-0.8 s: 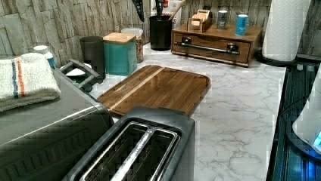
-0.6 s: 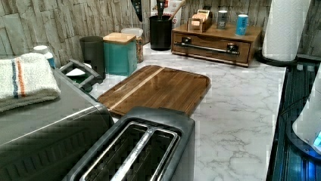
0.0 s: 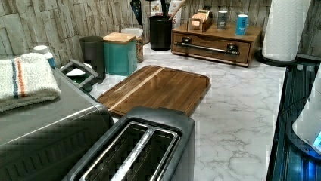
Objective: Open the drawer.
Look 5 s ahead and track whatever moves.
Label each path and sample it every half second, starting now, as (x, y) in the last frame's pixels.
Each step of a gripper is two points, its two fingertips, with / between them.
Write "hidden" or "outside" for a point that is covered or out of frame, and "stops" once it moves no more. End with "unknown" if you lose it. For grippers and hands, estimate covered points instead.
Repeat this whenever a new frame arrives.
robot gripper: (141, 25)/(165, 21) (153, 31)/(171, 25) (169, 31)/(183, 23) (184, 26)/(196, 19) (187, 28)/(199, 21) (192, 40)/(203, 31) (200, 52)/(211, 41) (201, 59)/(211, 47) (200, 62)/(211, 50) (194, 61)/(206, 50) (193, 63)/(204, 51)

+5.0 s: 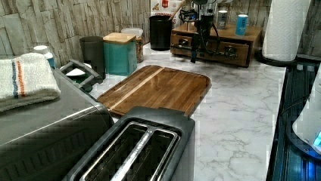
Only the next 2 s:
wooden drawer with black handle: (213, 44) (208, 49) (203, 53) (201, 55) (201, 55)
robot gripper: (193, 63)/(204, 51) (186, 68)/(198, 56) (179, 73)/(192, 60) (173, 75)/(189, 62) (173, 75)/(189, 62)

